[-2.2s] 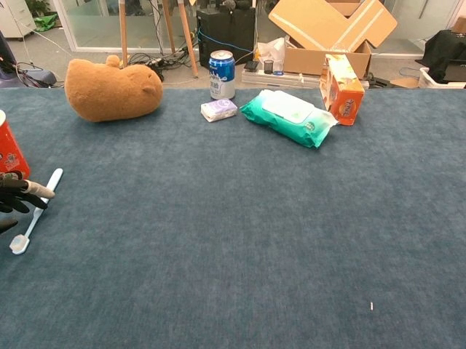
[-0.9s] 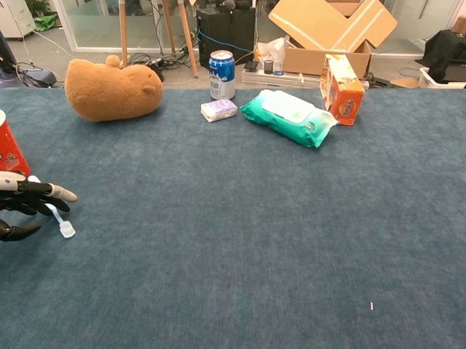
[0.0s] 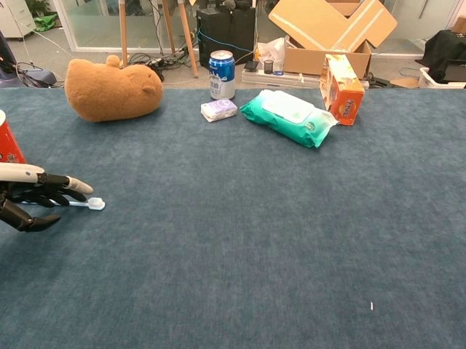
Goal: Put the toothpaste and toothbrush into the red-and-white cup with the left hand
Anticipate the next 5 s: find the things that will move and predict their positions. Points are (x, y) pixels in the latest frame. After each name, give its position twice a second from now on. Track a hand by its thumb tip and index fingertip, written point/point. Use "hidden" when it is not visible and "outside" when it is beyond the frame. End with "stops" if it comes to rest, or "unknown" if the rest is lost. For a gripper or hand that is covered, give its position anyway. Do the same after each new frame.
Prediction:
black-and-white robot hand: (60, 217)/(92, 191) (59, 195)/(98, 167) (52, 187)/(77, 171) (52, 198)/(72, 171) (57, 201)/(72, 179) (59, 205)/(72, 184) (57, 207)/(67, 189) (53, 208)/(60, 191) (52, 209)/(57, 194) (53, 206)/(55, 195) (52, 205)/(54, 195)

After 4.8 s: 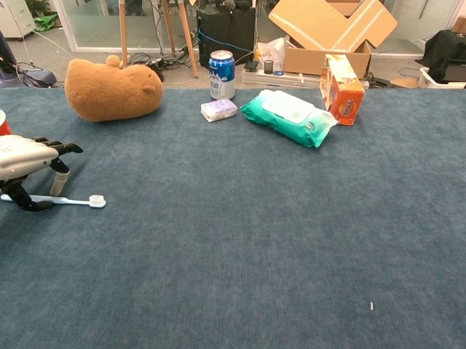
light blue toothbrush: (53, 200) (52, 200) (51, 197) (48, 184) (48, 164) (48, 104) (25, 43) hidden hidden hidden hidden
black-and-white robot hand: (53, 204)/(54, 195) (52, 205)/(53, 196) (52, 204)/(49, 193) (47, 193)/(44, 183) (47, 173)/(44, 163) (51, 114)/(45, 105) (32, 48)/(20, 39) outside outside outside outside

